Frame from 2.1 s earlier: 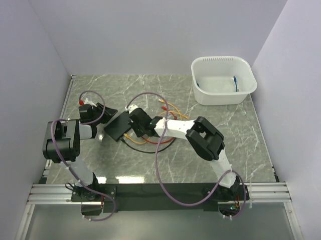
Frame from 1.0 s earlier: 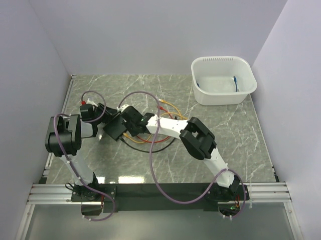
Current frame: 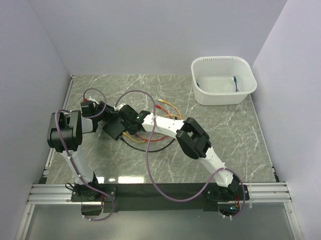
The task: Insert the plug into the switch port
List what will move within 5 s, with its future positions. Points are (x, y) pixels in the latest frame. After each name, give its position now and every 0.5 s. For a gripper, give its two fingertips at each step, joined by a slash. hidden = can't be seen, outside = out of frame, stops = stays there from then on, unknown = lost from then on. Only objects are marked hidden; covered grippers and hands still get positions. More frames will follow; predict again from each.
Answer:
black network switch: (116, 125) (116, 125) (116, 125) (117, 124) (119, 124) (122, 124) (122, 124) (122, 124) (122, 127) (122, 130) (123, 133)
red network cable: (156, 127) (156, 127) (156, 127) (156, 126) (158, 125) (159, 125) (159, 125) (159, 126) (158, 130) (157, 139) (158, 144)
yellow network cable: (166, 122) (166, 122) (166, 122) (166, 122) (165, 121) (165, 121) (165, 121) (165, 121) (164, 123) (163, 127) (163, 129)
yellow network cable: (152, 127) (152, 127) (152, 127) (153, 127) (156, 125) (159, 125) (159, 125) (158, 126) (155, 131) (153, 137) (152, 140)
black network cable: (156, 140) (156, 140) (156, 140) (156, 139) (158, 137) (160, 136) (160, 136) (159, 137) (155, 142) (152, 150) (151, 154)
robot's left gripper: (118, 112)/(120, 110) (119, 112)/(120, 110) (119, 112)/(121, 110) (121, 110)/(123, 108) (123, 110)/(125, 109) (127, 110)/(129, 108) (128, 110)/(129, 108) (129, 110)/(131, 108) (129, 110)/(131, 109) (131, 113)/(132, 112) (130, 118)/(132, 116)
robot's right gripper: (132, 131)/(133, 131) (132, 130)/(132, 130) (132, 130)/(132, 129) (133, 129)/(133, 128) (136, 127)/(137, 127) (136, 129)/(137, 128) (136, 129)/(137, 128) (136, 130)/(137, 129) (133, 133)/(134, 132) (127, 139)/(131, 136) (127, 128)/(132, 125)

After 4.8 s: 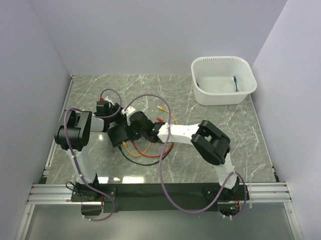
robot's left gripper: (131, 116)/(133, 115) (127, 117)/(128, 115) (117, 109)/(119, 107) (109, 104)/(111, 103) (106, 107)/(108, 105) (95, 104)/(105, 98) (97, 107)/(107, 101) (98, 108)/(107, 102) stops
robot's right gripper: (128, 135)/(132, 132) (133, 124)/(138, 121) (145, 117)/(151, 115) (145, 121)/(150, 119) (142, 124)/(147, 122) (141, 122)/(150, 117) (142, 122)/(150, 118) (145, 132)/(149, 129) (143, 136)/(148, 134) (142, 131)/(145, 130) (144, 132)/(144, 132)

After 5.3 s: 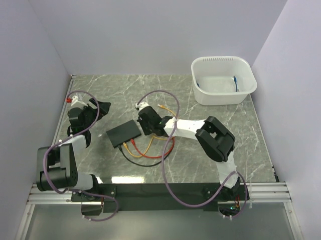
robot's left gripper: (100, 109)/(109, 103) (105, 103)/(113, 99) (126, 101)/(132, 100) (129, 104)/(134, 104) (128, 106)/(133, 107) (135, 111)/(140, 111) (137, 111)/(141, 112) (134, 110)/(139, 113) (136, 112)/(140, 116) (142, 115)/(145, 119) (146, 118)/(146, 118)
robot's right gripper: (145, 130)/(145, 129) (145, 127)/(145, 126) (143, 127)/(143, 127) (147, 125)/(147, 124) (151, 122)/(151, 122) (150, 123)/(150, 123) (151, 122)/(151, 122) (147, 130)/(147, 130) stops

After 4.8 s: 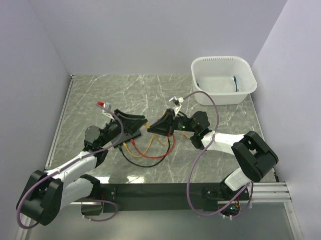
robot's right gripper: (147, 129)/(147, 129) (147, 131)/(148, 127) (144, 121)/(149, 115) (144, 122)/(147, 120) stops

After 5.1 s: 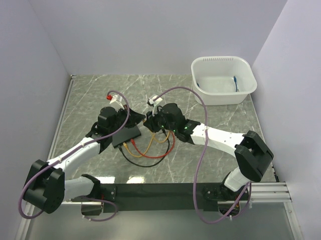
yellow network cable: (160, 127) (161, 127) (161, 128) (159, 133) (160, 140) (160, 139) (159, 139) (159, 138) stops
robot's left gripper: (144, 116)/(144, 116) (144, 116)/(144, 116) (142, 115)/(143, 115) (121, 110)/(128, 106) (118, 113)/(124, 108) (120, 115)/(125, 111) (122, 116)/(126, 112) (123, 116)/(127, 113) (124, 117)/(128, 114) (126, 116)/(130, 113) (127, 116)/(130, 113)
robot's right gripper: (144, 124)/(146, 122) (145, 123)/(146, 122) (143, 123)/(144, 122) (144, 134)/(145, 133) (144, 144)/(145, 143) (143, 147)/(144, 146) (142, 145)/(143, 144) (140, 141)/(141, 140) (140, 140)/(141, 139) (139, 138)/(140, 137) (139, 137)/(140, 136)

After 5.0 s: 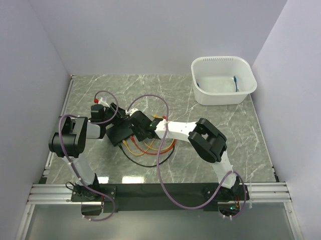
black network switch: (122, 131) (123, 130) (124, 130) (125, 130) (126, 130) (126, 128) stops
red network cable: (159, 141) (160, 136) (161, 135) (162, 133) (162, 130) (162, 128) (162, 126) (163, 130) stops
yellow network cable: (159, 136) (160, 131) (160, 130) (161, 128) (161, 126) (161, 124) (161, 122) (163, 126) stops
yellow network cable: (153, 139) (157, 136) (157, 135) (159, 134) (160, 132) (160, 130) (160, 128) (161, 129) stops
black network cable: (153, 154) (156, 151) (156, 150) (159, 147) (160, 145) (161, 143) (161, 140) (161, 143) stops
robot's left gripper: (127, 116)/(130, 113) (126, 113)/(130, 109) (127, 114)/(131, 110) (128, 114)/(131, 111) (129, 114)/(133, 111) (130, 113)/(134, 111) (130, 111)/(134, 109) (134, 112)/(139, 109) (130, 112)/(135, 109) (121, 98)/(126, 95) (112, 109)/(118, 105)
robot's right gripper: (139, 137)/(140, 136) (140, 132)/(142, 132) (140, 132)/(142, 132) (142, 131)/(143, 130) (142, 131)/(143, 130) (142, 130)/(142, 129) (141, 127)/(142, 126) (141, 129)/(143, 127) (139, 125)/(143, 121) (143, 134)/(149, 128) (151, 155)/(158, 149)

